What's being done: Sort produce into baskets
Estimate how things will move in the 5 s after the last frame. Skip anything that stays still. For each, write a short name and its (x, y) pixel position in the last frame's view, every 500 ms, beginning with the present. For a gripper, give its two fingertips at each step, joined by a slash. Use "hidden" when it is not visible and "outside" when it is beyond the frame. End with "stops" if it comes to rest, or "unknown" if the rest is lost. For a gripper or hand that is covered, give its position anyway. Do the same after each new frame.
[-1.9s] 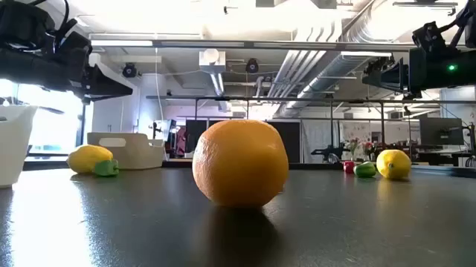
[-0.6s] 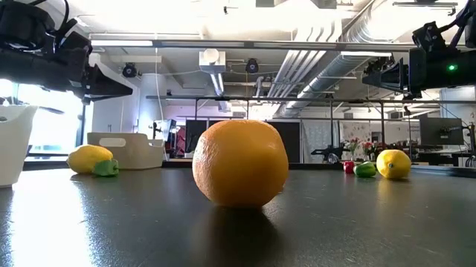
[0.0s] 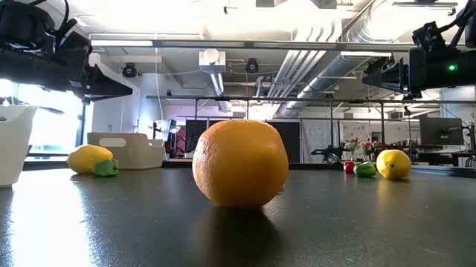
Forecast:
left gripper: (132, 91)/(131, 93) (132, 91)/(131, 93) (132, 91)/(131, 93) (132, 90)/(131, 92) (133, 88)/(131, 90) (136, 78)/(135, 80) (152, 79)/(150, 80) (164, 89)/(162, 90) (185, 93)/(182, 95) (213, 108)/(208, 109) (225, 139)/(223, 137)

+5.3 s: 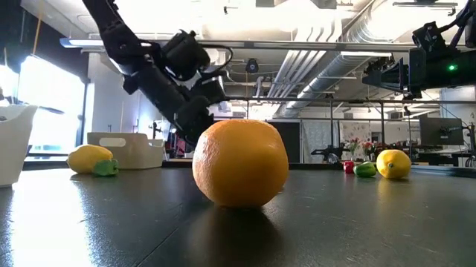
small green vegetable: hidden hidden hidden hidden hidden (167, 116) (145, 130) hidden hidden hidden hidden
left gripper: (225, 157)/(228, 154) (239, 166)/(235, 163) (237, 166)/(235, 164) (225, 141)/(223, 140) (198, 120)/(197, 120) (163, 115)/(164, 114) (140, 129)/(143, 128) (139, 146)/(142, 145) (137, 156)/(144, 154) (137, 156)/(146, 154) (154, 144)/(158, 143)

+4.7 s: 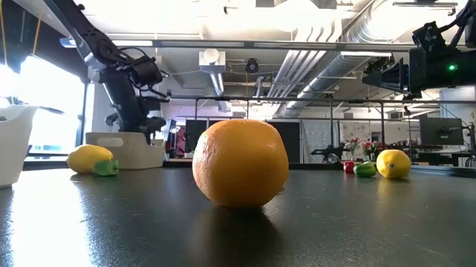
left gripper: (138, 155)/(147, 153) (167, 135)/(168, 134) (184, 119)/(181, 120) (183, 115)/(181, 117) (180, 118)/(178, 120) (181, 116)/(179, 118) (181, 116)/(179, 117) (181, 116)/(179, 117) (181, 116)/(179, 117) (181, 117)/(178, 119) (179, 120)/(177, 121)
right gripper: (362, 80)/(364, 82) (362, 80)/(364, 82) (362, 80)/(364, 82) (362, 80)/(364, 82) (362, 79)/(364, 81) (361, 84)/(366, 91) (362, 102)/(376, 112) (369, 128)/(392, 129) (373, 145)/(400, 141) (378, 152)/(405, 149) (386, 157)/(411, 155)

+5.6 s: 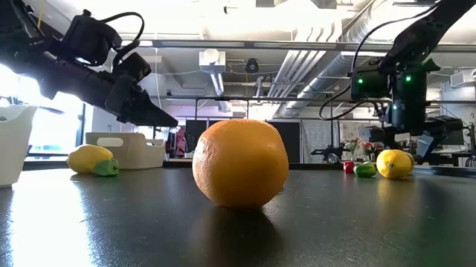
yellow lemon: (400, 163) (401, 163) (403, 163) (403, 163) (404, 163) (403, 161) (393, 140) (351, 89) (300, 61) (394, 30) (380, 23)
left gripper: (178, 124)/(176, 125) (177, 125)/(175, 126) (177, 126)/(174, 126) (176, 128)/(173, 129) (175, 131)/(173, 132) (174, 133)/(172, 134) (174, 133)/(172, 134) (174, 133)/(172, 134) (174, 133)/(172, 134) (175, 131)/(172, 132) (177, 117)/(171, 120)
right gripper: (394, 163)/(419, 162) (390, 154)/(405, 152) (386, 144)/(391, 143) (390, 146)/(390, 145) (402, 156)/(397, 156) (408, 162)/(401, 161) (393, 140)/(390, 139) (349, 86)/(354, 87) (294, 50)/(312, 59) (381, 14)/(405, 23) (370, 2)/(395, 22)

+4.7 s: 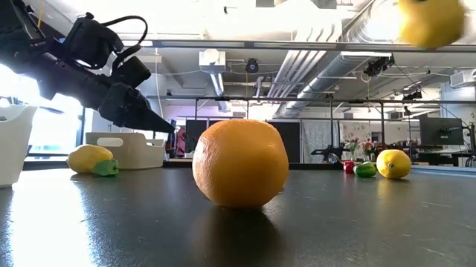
yellow lemon: (431, 18) (346, 27) (256, 45) (250, 36) (245, 26) (242, 22) (181, 23) (79, 25) hidden hidden hidden
left gripper: (175, 130)/(173, 131) (179, 109)/(170, 112) (190, 70)/(164, 88) (212, 49)/(191, 72) (235, 28)/(218, 55) (244, 22)/(230, 46) (176, 22)/(187, 43) (61, 20)/(113, 40) outside outside outside
right gripper: (416, 0)/(443, 9) (338, 4)/(364, 31) (254, 28)/(268, 51) (249, 19)/(262, 43) (244, 10)/(257, 35) (243, 4)/(254, 33) (253, 7)/(261, 34) (269, 15)/(273, 34) (275, 19)/(278, 35) (276, 21)/(278, 36) (276, 23)/(279, 37)

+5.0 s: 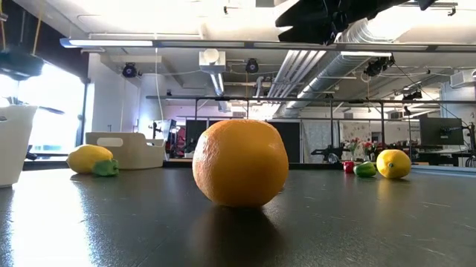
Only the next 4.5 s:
left gripper: outside outside outside outside outside (181, 66)/(178, 68) (186, 78)/(184, 80) (192, 94)/(190, 96) (194, 111)/(192, 112) (193, 119)/(191, 121)
right gripper: (276, 23)/(279, 37) (276, 23)/(279, 37) (276, 23)/(279, 37) (280, 39)/(283, 47) (285, 71)/(288, 77) (291, 103)/(293, 107) (290, 109)/(292, 111) (287, 107)/(289, 109) (296, 116)/(303, 117) (312, 130)/(327, 129)

